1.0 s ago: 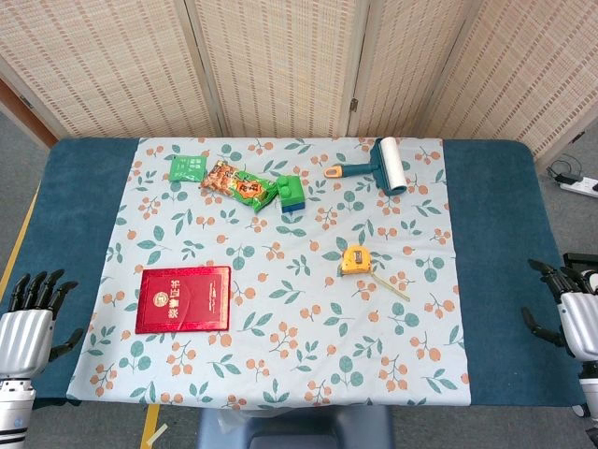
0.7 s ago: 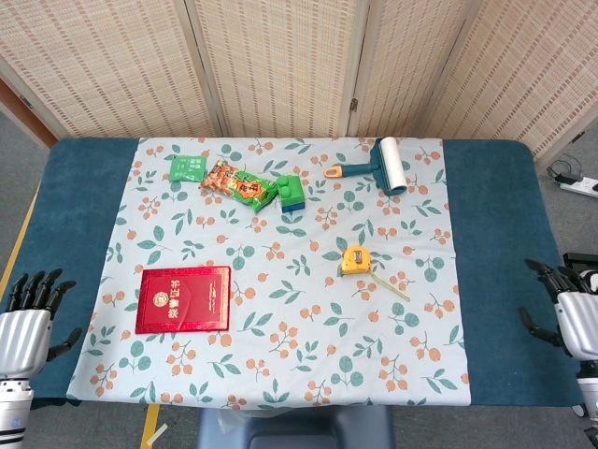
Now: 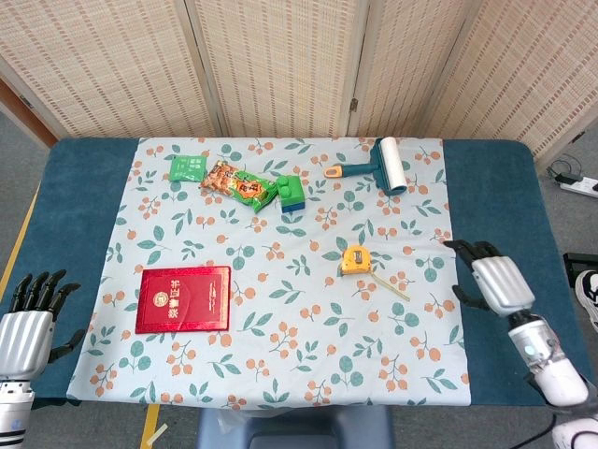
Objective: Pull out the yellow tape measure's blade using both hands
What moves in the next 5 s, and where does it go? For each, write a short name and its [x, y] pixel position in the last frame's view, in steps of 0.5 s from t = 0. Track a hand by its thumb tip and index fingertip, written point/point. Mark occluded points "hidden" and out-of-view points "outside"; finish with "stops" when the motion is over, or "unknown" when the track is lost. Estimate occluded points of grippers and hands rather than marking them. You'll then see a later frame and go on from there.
yellow tape measure: [356, 261] [356, 261] [356, 261] [356, 261] [355, 261] [345, 253] [315, 253] [290, 250] [278, 252] [270, 255] [267, 257]
left hand: [83, 330]/[80, 285] [81, 332]/[77, 287] [81, 333]/[79, 290] [78, 333]/[74, 291] [75, 332]/[71, 291] [128, 306]/[131, 265] [197, 283]/[202, 238] [241, 273]/[244, 213] [255, 272]/[255, 211] [262, 271]/[261, 210] [263, 270]/[262, 210]
right hand: [454, 286]/[443, 242] [392, 279]/[375, 237] [366, 277]/[347, 239] [363, 275]/[345, 241] [359, 274]/[344, 246] [346, 267]/[335, 237] [315, 269]/[306, 235] [290, 266]/[283, 231] [278, 268]/[271, 233] [269, 270]/[263, 236] [266, 272]/[259, 238]

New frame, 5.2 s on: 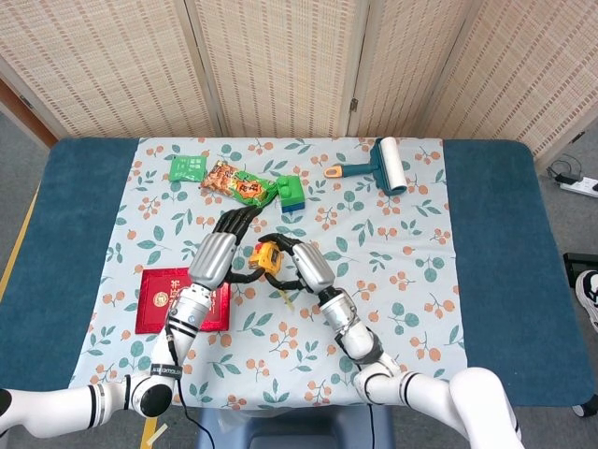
yellow tape measure: [266, 258] [269, 259] [273, 258] [276, 256] [276, 254] [276, 251] [277, 249] [277, 249] [290, 249] [307, 249] [342, 256]
left hand: [263, 269]/[262, 210] [262, 268]/[260, 211] [259, 264]/[259, 220] [259, 260]/[259, 232] [261, 254]/[257, 239] [259, 251]/[257, 240] [258, 248]/[258, 242] [259, 246]/[259, 242] [239, 236]/[239, 232] [215, 224]/[215, 219] [174, 210]/[173, 205]
right hand: [265, 273]/[258, 239] [268, 274]/[261, 240] [272, 273]/[266, 240] [274, 271]/[268, 238] [275, 269]/[269, 235] [275, 265]/[270, 232] [276, 263]/[271, 230] [276, 263]/[271, 229] [290, 263]/[284, 230] [307, 263]/[301, 231] [342, 270]/[335, 238]

